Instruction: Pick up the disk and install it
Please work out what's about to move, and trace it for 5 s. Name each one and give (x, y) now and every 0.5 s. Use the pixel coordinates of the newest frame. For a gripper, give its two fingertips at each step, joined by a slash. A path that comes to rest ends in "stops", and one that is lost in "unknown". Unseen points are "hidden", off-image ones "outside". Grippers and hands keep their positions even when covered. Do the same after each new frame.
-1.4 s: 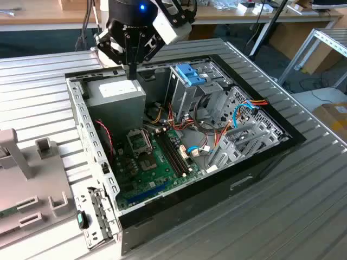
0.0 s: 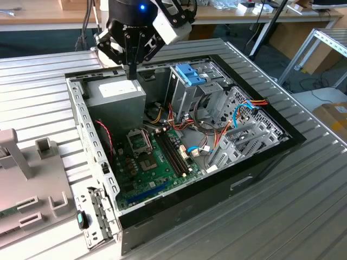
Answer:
gripper: (131, 78)/(131, 79) (129, 79)/(128, 79) (125, 80)/(125, 80) (121, 80)/(121, 80) (120, 81)/(119, 81) (118, 81)/(118, 81) (117, 81)/(117, 81) (116, 81)/(116, 81) stops

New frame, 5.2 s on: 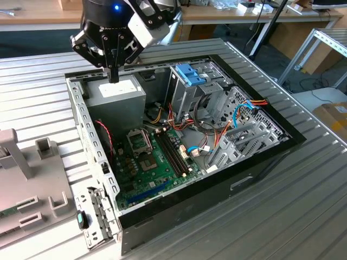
gripper: (114, 82)/(114, 82) (114, 82)/(113, 82) (113, 82)/(113, 82) (111, 82)/(111, 82) (110, 82)/(110, 82) (109, 83)/(108, 83) (107, 83)/(107, 83) (101, 84)/(101, 84) (98, 85)/(98, 85) (92, 86)/(92, 86) (83, 87)/(83, 87)

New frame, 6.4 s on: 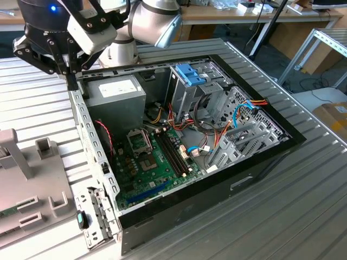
gripper: (73, 89)/(73, 89) (65, 91)/(65, 91) (52, 93)/(52, 93) (40, 96)/(40, 96) (39, 96)/(39, 96) (33, 97)/(32, 97) (17, 100)/(17, 100) (2, 103)/(2, 103) outside outside outside

